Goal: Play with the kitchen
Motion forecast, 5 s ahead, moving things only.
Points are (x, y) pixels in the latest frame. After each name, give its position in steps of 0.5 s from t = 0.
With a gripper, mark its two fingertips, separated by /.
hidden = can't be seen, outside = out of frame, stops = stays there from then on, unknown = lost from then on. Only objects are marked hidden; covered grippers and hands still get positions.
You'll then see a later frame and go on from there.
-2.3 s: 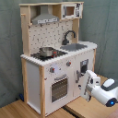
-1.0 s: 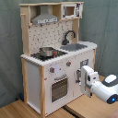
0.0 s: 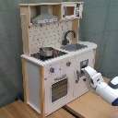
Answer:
gripper: (82, 70)/(84, 79) (80, 67)/(83, 74) (78, 63)/(82, 69) (75, 60)/(80, 65) (71, 60)/(77, 64) (67, 63)/(74, 64) (63, 65)/(71, 66) (60, 68)/(69, 67) (59, 71)/(67, 68) (57, 73)/(64, 69) (54, 73)/(61, 69)

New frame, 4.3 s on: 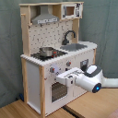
gripper: (58, 73)/(65, 69) (55, 73)/(62, 69) (51, 72)/(58, 69) (50, 71)/(53, 69) (52, 70)/(52, 70) stops

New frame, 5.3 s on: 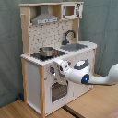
gripper: (52, 70)/(52, 70) (51, 68)/(52, 72) (49, 68)/(52, 77) (49, 69)/(53, 76) (49, 70)/(54, 75) (48, 71)/(54, 74) (48, 72)/(55, 73) (48, 73)/(55, 72) (48, 74)/(55, 71) (48, 74)/(55, 70) (49, 73)/(56, 69)

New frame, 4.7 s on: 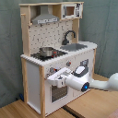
gripper: (48, 75)/(55, 70) (50, 73)/(58, 68) (54, 70)/(62, 67) (57, 69)/(65, 66) (60, 68)/(69, 65) (62, 59)/(71, 57) (64, 50)/(73, 48) (66, 42)/(74, 41) (68, 35)/(76, 34) (69, 30)/(77, 29) (70, 25)/(79, 24)

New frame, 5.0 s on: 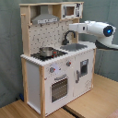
gripper: (70, 25)/(79, 24) (72, 20)/(80, 20) (72, 17)/(80, 16) (72, 15)/(80, 14) (68, 19)/(75, 18) (67, 19)/(74, 17) (67, 14)/(73, 14) (65, 14)/(72, 14) (64, 14)/(70, 13) (68, 13)/(68, 13) (70, 13)/(70, 13)

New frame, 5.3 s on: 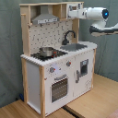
white toy microwave door: (74, 11) (76, 11) stops
gripper: (71, 13)/(71, 13) (74, 13)/(74, 13) (77, 11)/(77, 11) (75, 10)/(81, 10) (80, 0)/(86, 1) outside outside outside outside outside outside

